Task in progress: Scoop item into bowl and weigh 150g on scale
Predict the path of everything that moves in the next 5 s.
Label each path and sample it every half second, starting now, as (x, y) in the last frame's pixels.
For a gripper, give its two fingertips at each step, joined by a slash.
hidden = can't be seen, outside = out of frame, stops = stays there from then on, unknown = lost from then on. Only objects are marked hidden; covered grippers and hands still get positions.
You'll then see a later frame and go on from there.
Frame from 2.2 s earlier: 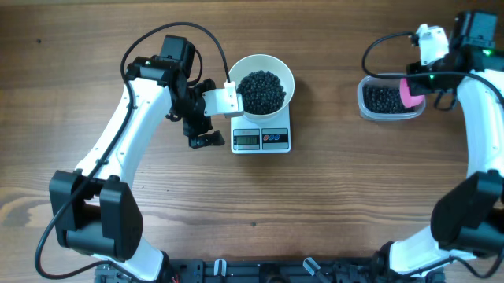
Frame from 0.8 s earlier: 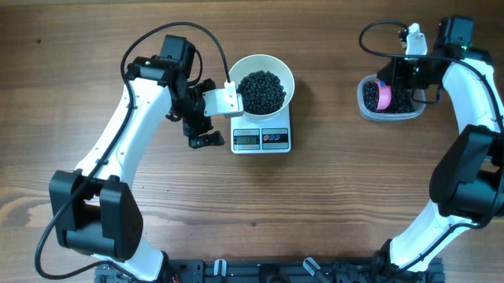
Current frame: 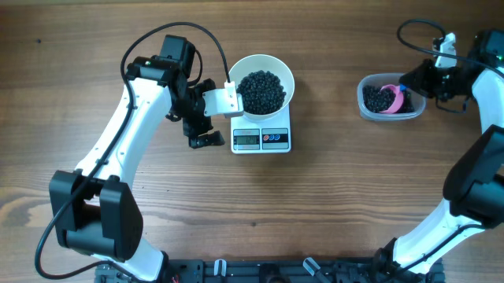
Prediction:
pink scoop with blue handle: (394, 96) (403, 92) (404, 86) (397, 74) (360, 59) (298, 63) (271, 73) (271, 67) (276, 58) (280, 52) (282, 52)
robot's right gripper: (401, 81)/(402, 81) (410, 81)/(411, 82) (418, 72)/(419, 72) (410, 61)/(410, 61) (374, 37)/(374, 37) (303, 45)/(303, 45) (266, 58)/(267, 58) (272, 54)/(273, 54) (268, 54)/(268, 53) (277, 43)/(278, 42) (278, 44)/(278, 43)

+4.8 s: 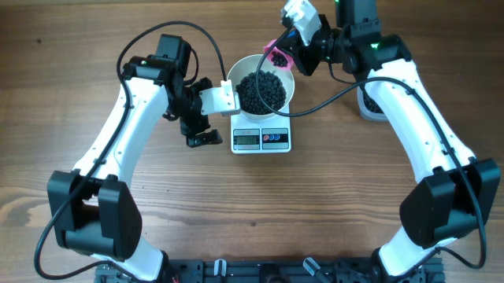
pink scoop with blue handle: (282, 52) (281, 53) (281, 53) (282, 52) (294, 51) (329, 48) (358, 57) (385, 75) (402, 85) (406, 88) (412, 90)
robot's right gripper: (278, 44)/(278, 43) (278, 44)/(278, 43) (278, 44)/(278, 43) (278, 43)/(278, 43) (288, 38)/(289, 37) (331, 25)/(331, 25) (382, 52)/(383, 52) (402, 67)/(403, 68) (410, 68)/(411, 69) stops

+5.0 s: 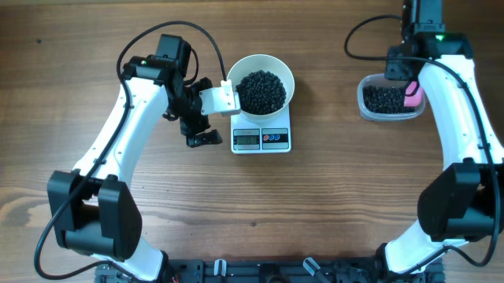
pink scoop with blue handle: (412, 90) (412, 88) (353, 49) (301, 42) (281, 57) (272, 67) (272, 73) (267, 78) (270, 73) (267, 83) (261, 86)
robot's right gripper: (410, 69)/(411, 69) (409, 59)/(410, 59) (345, 16)/(346, 15) (285, 33)/(286, 32) (269, 49)/(269, 49) (268, 56)/(268, 55) (267, 64)/(267, 64) (264, 65)/(264, 65) (268, 62)/(268, 61) (264, 73)/(265, 72) (260, 71)/(261, 71)

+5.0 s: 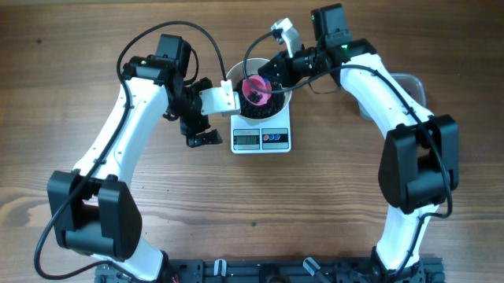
pink scoop with blue handle: (261, 86) (263, 76) (262, 76) (260, 82) (257, 87) (261, 81) (265, 71) (264, 70) (265, 70) (267, 70) (270, 69)
robot's right gripper: (260, 71)/(261, 71) (269, 56)/(269, 56) (268, 56)/(268, 56) (262, 62)/(262, 61) (256, 77)/(257, 76) (258, 79)/(258, 79) (270, 55)/(271, 55) (270, 55)/(270, 55) (270, 55)/(270, 55) (270, 55)/(271, 55) (275, 55)/(276, 55)

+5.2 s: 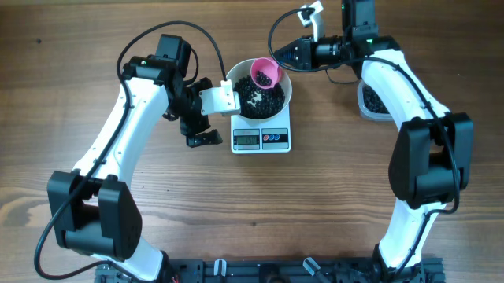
pink scoop with blue handle: (271, 69) (269, 65) (267, 61) (273, 56) (275, 54) (275, 57) (310, 47) (357, 47) (375, 66) (385, 89) (389, 90)
robot's right gripper: (276, 55)/(276, 55) (276, 55)/(276, 55) (276, 45)/(276, 45) (284, 39)/(284, 39) (286, 37)/(286, 37) (286, 41)/(286, 41) (313, 32)/(313, 32) (371, 32)/(371, 33) (410, 85)/(410, 86) (397, 76)/(397, 77) (394, 71)/(405, 86)

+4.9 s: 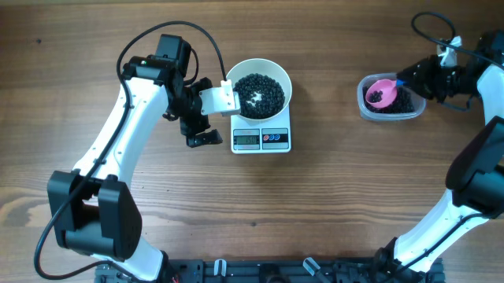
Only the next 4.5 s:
robot's right gripper: (397, 75)/(402, 82) (396, 63)/(411, 90) (427, 61)/(449, 90) (427, 61)/(450, 90) (428, 61)/(450, 90) (428, 61)/(450, 90) (428, 61)/(450, 90) (427, 61)/(450, 90) (406, 41)/(434, 66) (407, 38)/(436, 62)

